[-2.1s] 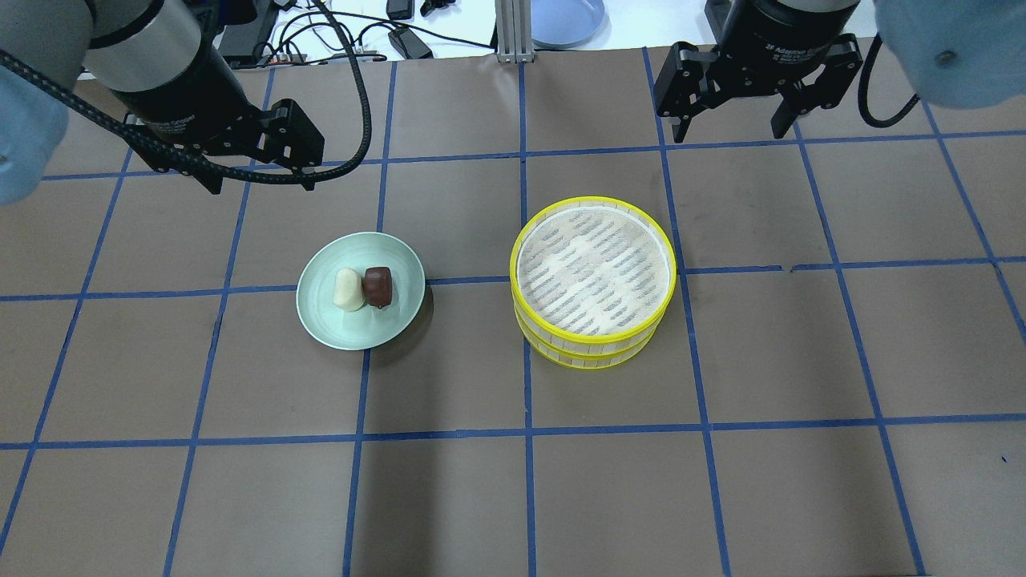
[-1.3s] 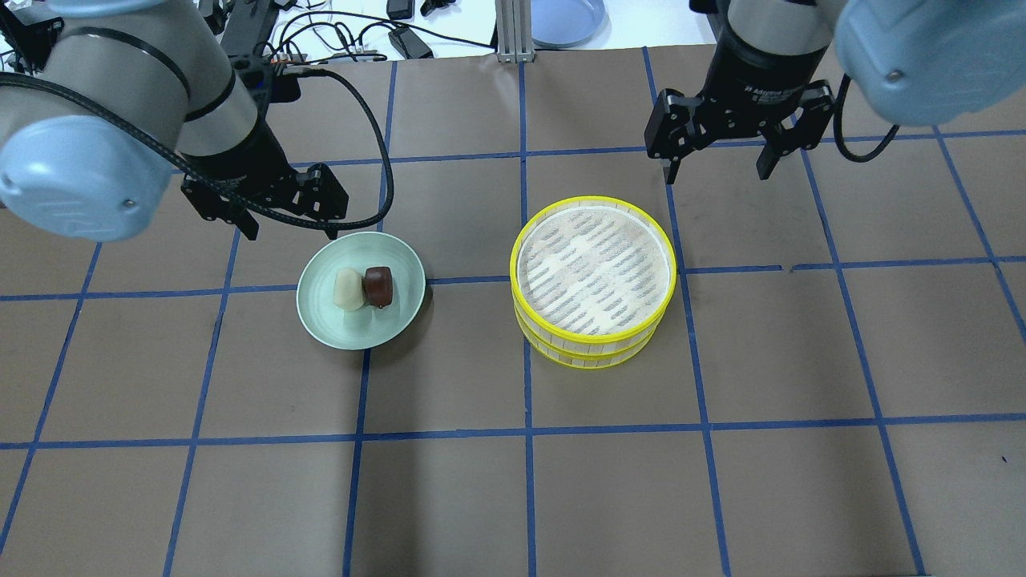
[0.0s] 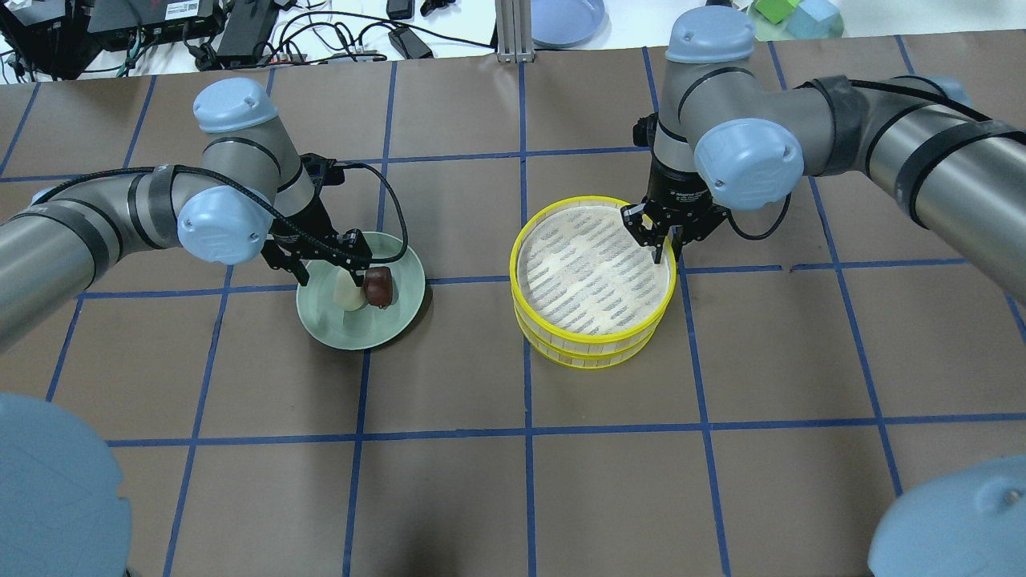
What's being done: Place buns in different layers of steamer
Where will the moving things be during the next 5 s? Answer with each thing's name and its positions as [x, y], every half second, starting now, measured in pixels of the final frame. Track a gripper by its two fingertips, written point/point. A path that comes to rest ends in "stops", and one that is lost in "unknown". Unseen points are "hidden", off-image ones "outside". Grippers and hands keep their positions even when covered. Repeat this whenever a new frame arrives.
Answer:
white bun: [348, 290] [348, 290] [346, 292] [363, 261] [390, 223] [489, 234] hidden hidden hidden [534, 284] [534, 284]
yellow-rimmed steamer tray: [592, 274] [601, 260] [663, 248] [736, 249] [800, 252] [800, 253] [800, 253] [799, 252] [764, 245] [674, 241] [606, 252]
robot's left gripper: [308, 284]/[358, 284] [315, 296]/[360, 296] [339, 298]/[350, 297] [345, 258]/[350, 258] [390, 229]/[395, 228] [503, 246]/[507, 245] [550, 274]/[555, 273] [534, 276]/[578, 266] [494, 249]/[554, 239] [373, 239]/[430, 238] [342, 269]/[397, 269]
robot's right gripper: [652, 258]/[677, 256] [676, 248]/[682, 247] [735, 233]/[741, 232] [831, 229]/[837, 228] [874, 232]/[879, 231] [875, 234]/[881, 233] [874, 235]/[879, 234] [873, 233]/[879, 232] [853, 227]/[859, 226] [747, 226]/[753, 225] [674, 246]/[680, 246]

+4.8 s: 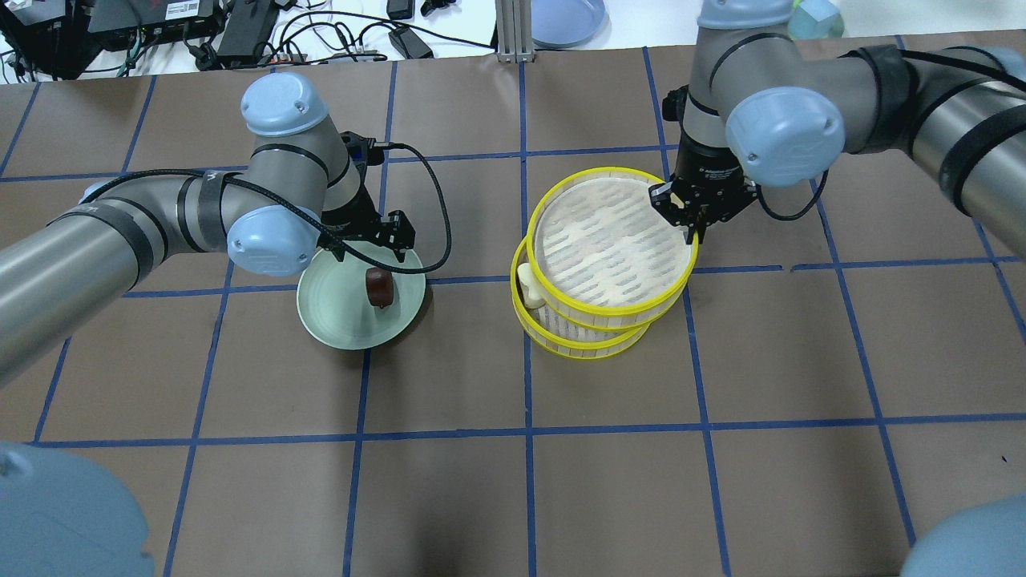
brown bun: [378, 287] [378, 287] [376, 288] [374, 269] [370, 230] [418, 208] [512, 216] [550, 229] [591, 241] [603, 240] [599, 235]
yellow-rimmed steamer tray: [612, 248] [595, 258] [588, 263] stops
robot's left gripper: [345, 258]/[400, 258] [344, 281]/[397, 281] [364, 286]/[384, 286] [371, 274]/[379, 274] [366, 226]/[374, 226] [410, 200]/[419, 199] [510, 211]/[516, 210] [560, 239]/[567, 237] [549, 240]/[597, 228] [506, 220]/[572, 214] [387, 193]/[456, 195]
robot's right gripper: [690, 239]/[696, 238] [666, 252]/[671, 251] [663, 257]/[669, 256] [663, 261]/[671, 260] [654, 222]/[712, 217] [681, 157]/[764, 151] [697, 152]/[786, 145] [688, 147]/[775, 138] stops

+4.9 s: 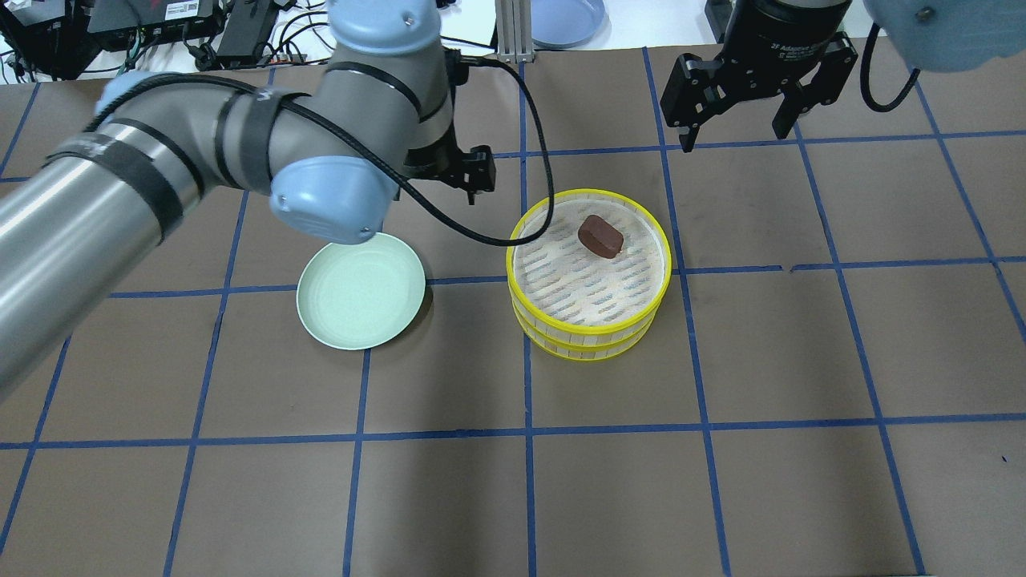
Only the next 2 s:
robot's left gripper: [400, 195]/[468, 197] [291, 174]/[364, 175] [234, 154]/[315, 151] [236, 162]/[317, 156] [235, 167]/[316, 161]

